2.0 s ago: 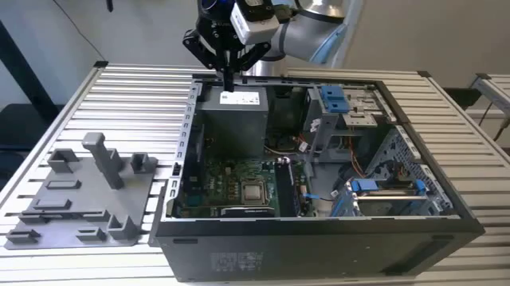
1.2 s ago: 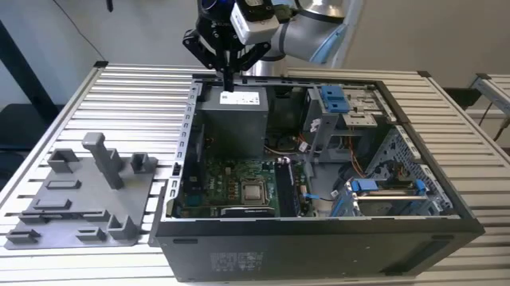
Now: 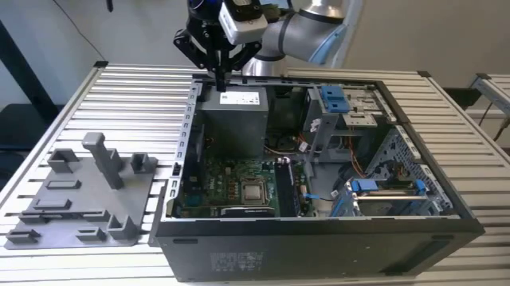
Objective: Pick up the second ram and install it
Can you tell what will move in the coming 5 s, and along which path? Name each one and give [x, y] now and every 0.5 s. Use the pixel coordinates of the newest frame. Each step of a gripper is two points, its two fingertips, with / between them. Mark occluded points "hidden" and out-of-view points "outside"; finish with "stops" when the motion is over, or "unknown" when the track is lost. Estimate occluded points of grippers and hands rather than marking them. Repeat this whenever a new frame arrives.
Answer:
gripper: [222, 88]/[221, 88] [216, 88]/[216, 88] [211, 88]/[211, 88] [206, 88]/[206, 88] [201, 88]/[201, 88] [193, 88]/[193, 88] [186, 88]/[186, 88] [179, 88]/[179, 88] [173, 89]/[173, 89] [168, 89]/[168, 89] [167, 89]/[166, 89]

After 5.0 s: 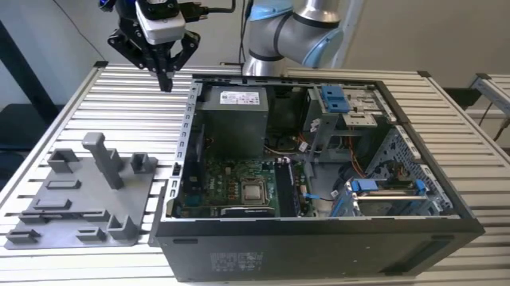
gripper: [167, 89]/[166, 89] [165, 89]/[165, 89] [160, 89]/[159, 89] [154, 89]/[154, 89] [148, 89]/[147, 89] [142, 89]/[142, 89] [138, 89]/[138, 89] [129, 89]/[128, 89] [120, 88]/[119, 88] [110, 88]/[110, 88] [101, 88]/[101, 88]

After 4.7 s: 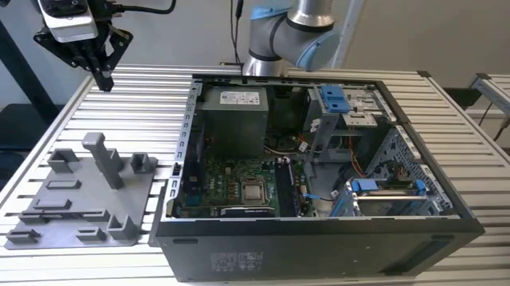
gripper: [106, 88]/[106, 88] [97, 88]/[97, 88] [86, 88]/[86, 88] [76, 88]/[76, 88] [67, 88]/[66, 88] [57, 88]/[57, 88] [48, 89]/[48, 89] [44, 89]/[43, 89] [42, 89]/[41, 89] stops

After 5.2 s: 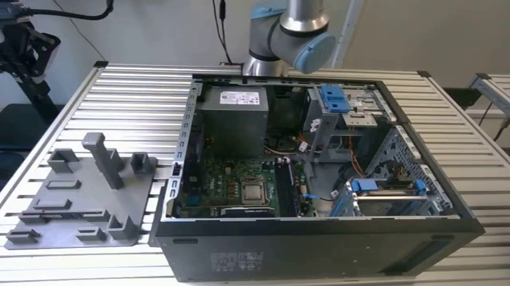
gripper: [41, 95]/[40, 95] [35, 103]/[35, 103] [29, 112]/[29, 112] [22, 121]/[22, 121] [16, 131]/[15, 131] [10, 141]/[9, 141] [7, 145]/[7, 145] stops

